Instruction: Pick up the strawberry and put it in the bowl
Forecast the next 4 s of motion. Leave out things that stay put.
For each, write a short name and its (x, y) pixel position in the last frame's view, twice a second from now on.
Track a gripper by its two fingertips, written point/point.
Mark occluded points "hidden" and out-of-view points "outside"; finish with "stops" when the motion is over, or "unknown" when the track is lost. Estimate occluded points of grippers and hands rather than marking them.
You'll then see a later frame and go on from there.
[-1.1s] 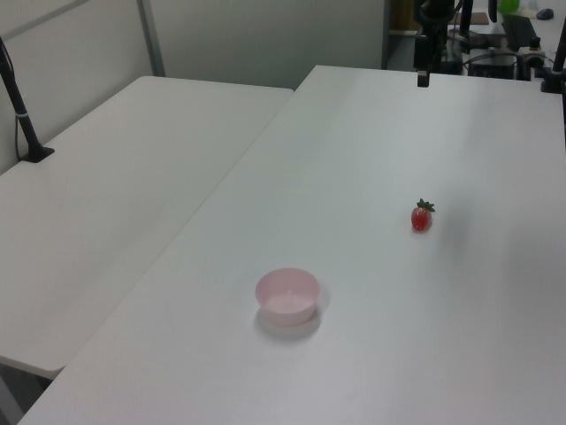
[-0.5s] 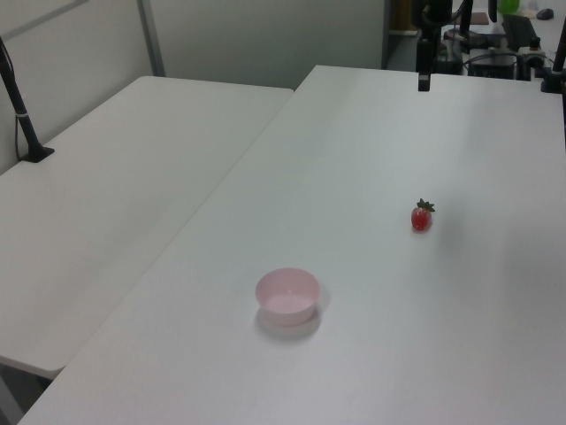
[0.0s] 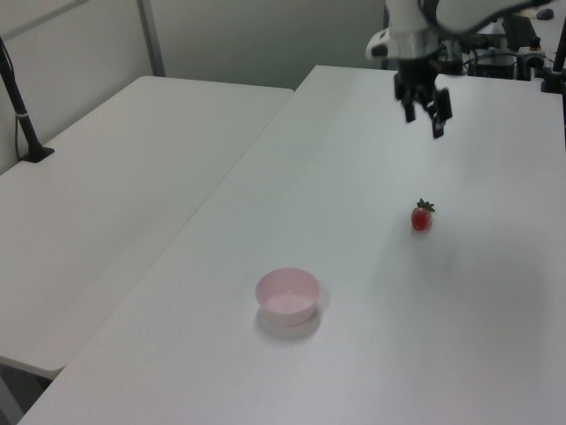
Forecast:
red strawberry: (422, 217) (422, 217) (421, 216) (415, 203) (386, 178) (323, 239) (286, 277) (289, 293) (283, 302)
gripper: (413, 123)/(438, 137) (404, 185)/(430, 198) (410, 212)/(435, 222) (413, 210)/(428, 216) (386, 157)/(401, 165) (319, 250)/(328, 264) (285, 265)/(288, 288) (311, 204)/(305, 235) (408, 78)/(391, 94)

